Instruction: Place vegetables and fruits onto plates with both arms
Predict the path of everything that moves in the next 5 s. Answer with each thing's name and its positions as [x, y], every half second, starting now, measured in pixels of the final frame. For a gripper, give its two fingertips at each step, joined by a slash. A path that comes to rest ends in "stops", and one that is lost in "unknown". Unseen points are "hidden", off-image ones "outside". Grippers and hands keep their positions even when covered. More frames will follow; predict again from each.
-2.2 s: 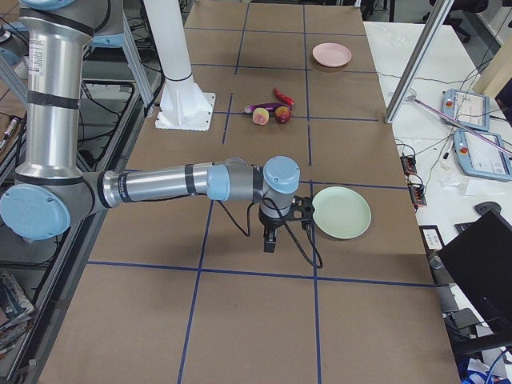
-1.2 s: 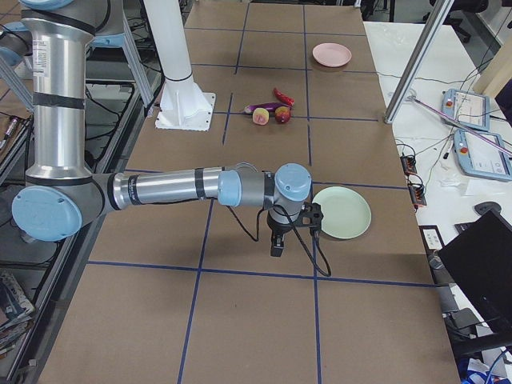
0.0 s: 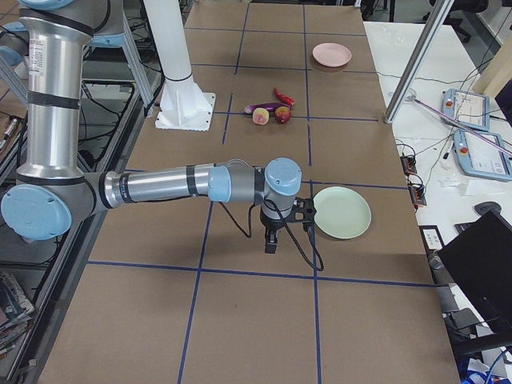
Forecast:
red-yellow pomegranate: [282, 114] hidden hidden hidden hidden hidden [282, 114] [282, 114] [282, 114] [297, 119] [322, 131]
robot's left gripper: outside outside outside outside outside outside outside outside outside outside/[279, 0] [286, 4]/[282, 9]
robot's right gripper: [270, 222]/[269, 248] [270, 213]/[269, 239] [281, 175]/[282, 198] [288, 134]/[288, 153] [292, 112]/[291, 128] [290, 104]/[289, 120] [287, 101]/[286, 117] [288, 102]/[287, 117] [285, 107]/[284, 121] [293, 105]/[291, 118] [326, 124]/[325, 138]

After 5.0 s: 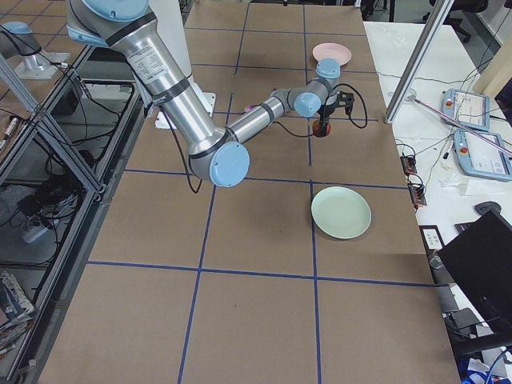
red-yellow pomegranate: [321, 128] [335, 165] [348, 202] [351, 210] [353, 217] [355, 224] [344, 226] stops
purple eggplant: [267, 108] [267, 108] [267, 108] [267, 108] [267, 108] [268, 107] [282, 93] [303, 71] [330, 44] [337, 39] [338, 46]
robot's left gripper: [286, 3]/[282, 8] [290, 25]/[289, 30] [279, 63]/[278, 71] [275, 85]/[274, 94] [276, 97]/[275, 106] [273, 104]/[272, 110] [292, 89]/[292, 92] [319, 59]/[319, 63] [334, 40]/[334, 43] [338, 38]/[338, 42] [339, 35]/[339, 44]
robot's right gripper: [324, 120]/[322, 135] [346, 166]/[347, 182] [351, 194]/[352, 211] [352, 194]/[353, 212] [352, 180]/[353, 200] [336, 155]/[334, 174] [302, 127]/[298, 144] [279, 112]/[273, 127] [268, 105]/[261, 119] stops

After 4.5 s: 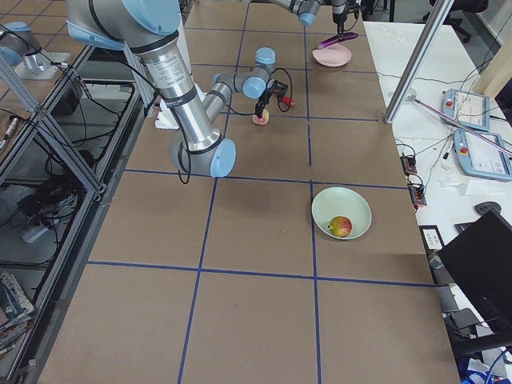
yellow-pink peach: [261, 116] [261, 116] [264, 115] [283, 121] [316, 148] [340, 183] [350, 204] stops
purple eggplant: [337, 39] [338, 46] stops
red chili pepper: [283, 98] [283, 98] [283, 98] [283, 98] hidden [283, 98] [283, 98] [286, 95] [290, 92] [308, 74] [322, 61]
robot's left gripper: [338, 38]/[338, 42] [339, 35]/[339, 44] [337, 39]/[338, 48] [321, 60]/[322, 67] [303, 75]/[304, 80] [297, 83]/[293, 89] [291, 93]/[282, 98] [288, 98]/[279, 104] [290, 98]/[287, 100] [310, 78]/[309, 80] [330, 59]/[330, 62]
robot's right gripper: [266, 105]/[260, 118] [266, 106]/[260, 119] [265, 110]/[260, 119] [287, 112]/[282, 122] [322, 144]/[319, 156] [345, 181]/[343, 192] [352, 197]/[350, 211] [355, 184]/[353, 201] [334, 163]/[331, 181] [294, 154]/[289, 174] [280, 154]/[274, 174]

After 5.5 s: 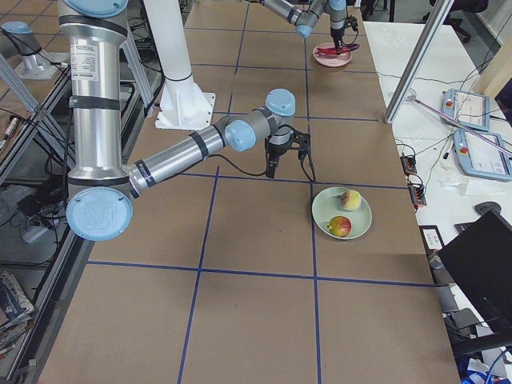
robot's left gripper: [334, 51]/[336, 55] [332, 46]/[336, 55] [313, 32]/[316, 38] [301, 11]/[300, 16] outside outside outside outside stops
robot's right gripper: [277, 157]/[271, 177] [277, 158]/[271, 178] [279, 171]/[275, 193] [272, 191]/[269, 215] [265, 201]/[264, 227] [259, 208]/[258, 234] [258, 209]/[257, 235] [258, 211]/[257, 237] [258, 211]/[257, 237] [261, 208]/[260, 234] [262, 208]/[261, 233]

